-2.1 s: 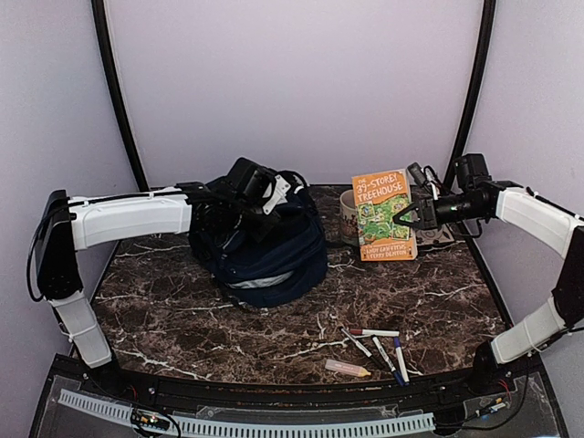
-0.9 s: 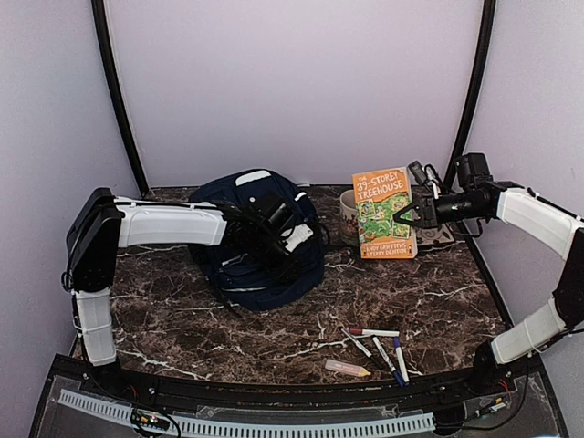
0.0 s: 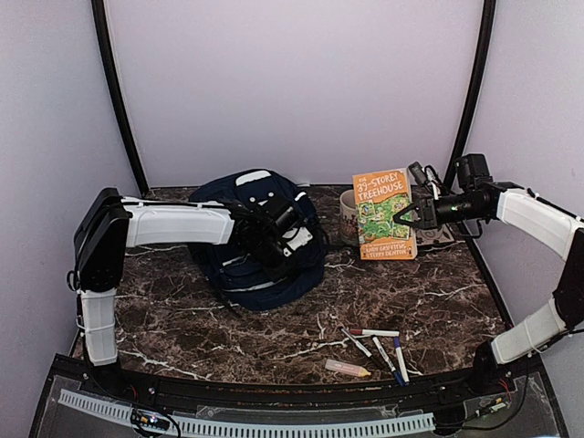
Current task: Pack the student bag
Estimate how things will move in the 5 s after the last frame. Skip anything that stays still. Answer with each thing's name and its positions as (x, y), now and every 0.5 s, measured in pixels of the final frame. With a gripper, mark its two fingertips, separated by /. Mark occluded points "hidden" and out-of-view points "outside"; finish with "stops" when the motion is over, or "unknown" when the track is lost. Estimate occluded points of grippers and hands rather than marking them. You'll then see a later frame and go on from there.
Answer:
navy blue backpack: (258, 239) (257, 242) (251, 236) (248, 235) (250, 244) (250, 249) stops
orange Treehouse paperback book: (385, 214) (371, 223) (327, 254) (292, 282) (259, 268) (250, 267) (245, 264) stops
left gripper: (296, 271)/(298, 267) (283, 240)/(286, 237) (275, 220)/(277, 217) (262, 201)/(264, 198) (247, 195)/(249, 191) (247, 198)/(249, 194) (245, 202)/(247, 198) (239, 207)/(241, 203) stops
right gripper: (393, 218)/(396, 215) (380, 226)/(382, 223) (338, 253)/(340, 249) (303, 279)/(304, 274) (266, 263)/(268, 260) (253, 263)/(255, 259) (252, 263)/(254, 259) (258, 272)/(260, 265) (249, 284)/(248, 274) (240, 296)/(235, 284) (232, 295)/(228, 287)

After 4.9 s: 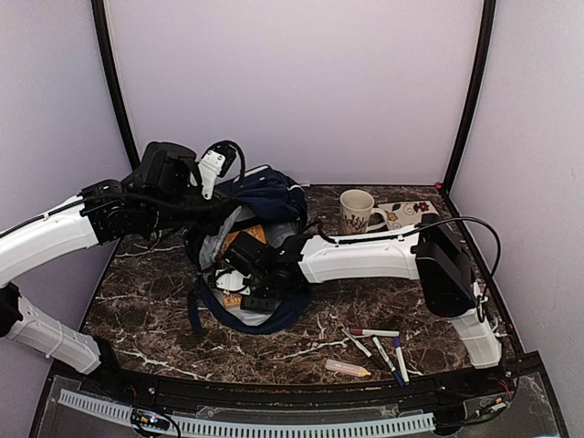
navy blue backpack: (250, 249) (250, 249) (250, 249) (250, 251) (249, 254) (248, 256) (247, 259) (245, 260) stops
orange Treehouse paperback book: (245, 266) (245, 252) (245, 246) (249, 241) hidden hidden hidden hidden hidden hidden hidden
left gripper: (235, 209)/(237, 205) (235, 207)/(236, 204) (235, 209)/(237, 205) (238, 227)/(240, 223) (238, 245)/(240, 241) (236, 264)/(238, 260) (234, 283)/(236, 279) (250, 297)/(251, 293) (266, 293)/(267, 289) (267, 283)/(268, 278) (221, 294)/(222, 290)
right gripper: (232, 298)/(228, 290) (232, 268)/(229, 260) (234, 260)/(232, 253) (269, 289)/(266, 279) (289, 289)/(286, 280) (302, 277)/(299, 268) (315, 266)/(312, 257) (312, 252)/(307, 243) (296, 239)/(292, 232) (295, 245)/(292, 240) (299, 294)/(296, 287)

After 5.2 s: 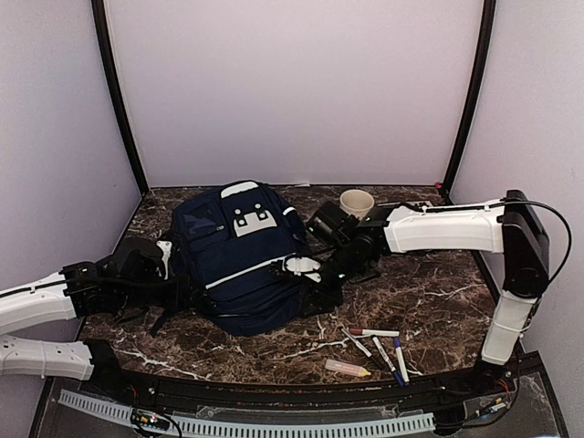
navy blue backpack: (242, 256) (240, 240) (239, 235) (239, 234) (239, 234) (239, 234) (239, 234) (239, 234) (239, 234) (238, 236) (236, 239)
left gripper: (202, 298)/(203, 295) (197, 302)/(197, 294) (210, 299)/(211, 291) (224, 295)/(225, 288) (229, 295)/(230, 289) (233, 297)/(235, 291) (232, 300)/(235, 294) (236, 295)/(238, 290) (234, 297)/(236, 292) (230, 301)/(232, 296) (229, 306)/(231, 301)
right gripper: (300, 315)/(297, 308) (303, 263)/(300, 259) (309, 248)/(306, 244) (313, 244)/(311, 240) (313, 244)/(311, 240) (313, 244)/(311, 240) (312, 245)/(310, 242) (311, 249)/(309, 245) (311, 251)/(309, 248) (297, 255)/(294, 251) (268, 262)/(265, 257)

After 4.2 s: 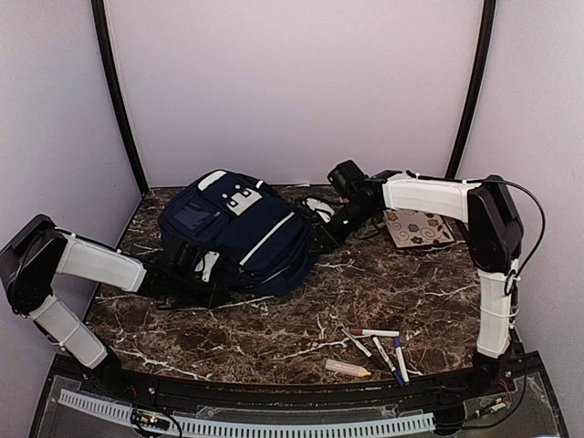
navy blue backpack: (239, 234) (237, 237) (235, 241) (233, 245) (231, 249) stops
left gripper: (230, 298)/(232, 294) (229, 304)/(231, 299) (231, 309)/(232, 303) (260, 313)/(262, 308) (290, 318)/(292, 313) (268, 319)/(270, 313) (244, 315)/(246, 308) (241, 309)/(243, 303) (251, 315)/(253, 307) (261, 310)/(263, 303) (267, 312)/(270, 305)
right gripper: (311, 252)/(309, 248) (283, 258)/(280, 254) (257, 265)/(253, 259) (269, 264)/(266, 259) (281, 263)/(278, 258) (290, 294)/(287, 289) (288, 317)/(284, 311) (281, 310)/(278, 303) (284, 312)/(281, 305) (295, 304)/(291, 297) (310, 284)/(307, 279)

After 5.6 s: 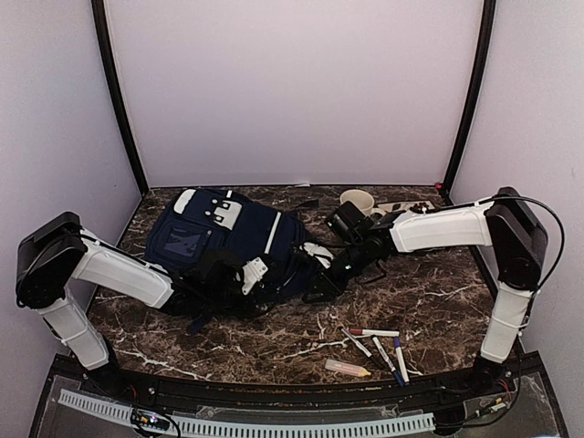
navy blue backpack: (228, 248) (228, 247) (227, 247) (227, 246) (229, 246) (232, 248) (230, 249) (227, 254) (223, 259) (222, 265) (222, 265)
left gripper: (276, 301)/(278, 295) (278, 295)/(280, 289) (276, 288)/(278, 283) (274, 287)/(276, 282) (277, 292)/(279, 287) (292, 294)/(294, 289) (275, 297)/(277, 294) (253, 303)/(255, 299) (239, 308)/(241, 304) (281, 310)/(284, 305) (285, 310)/(287, 305)
right gripper: (305, 300)/(302, 295) (296, 292)/(293, 287) (289, 289)/(287, 284) (289, 288)/(286, 284) (299, 288)/(296, 284) (305, 288)/(302, 284) (317, 270)/(314, 267) (315, 270)/(312, 266) (311, 274)/(308, 270) (301, 292)/(298, 288) (304, 294)/(301, 289)

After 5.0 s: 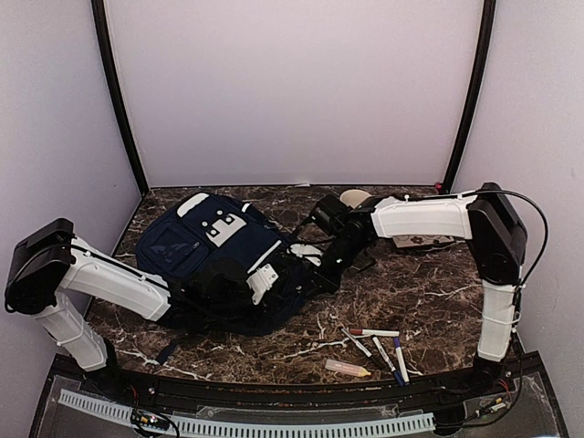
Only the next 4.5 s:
navy blue backpack: (222, 265) (219, 267) (220, 267) (220, 266) (220, 267) (221, 268) (229, 276) (237, 282) stops
left gripper: (285, 310)/(287, 305) (269, 312)/(272, 307) (273, 307)/(276, 302) (274, 306)/(276, 301) (274, 306)/(276, 302) (270, 311)/(272, 306) (252, 321)/(254, 316) (255, 309)/(258, 304) (289, 313)/(293, 306) (310, 315)/(314, 308)
right gripper: (304, 294)/(301, 289) (330, 276)/(327, 271) (306, 300)/(303, 294) (298, 299)/(295, 293) (300, 298)/(298, 292) (312, 284)/(310, 280) (320, 282)/(317, 278) (322, 293)/(319, 289) stops

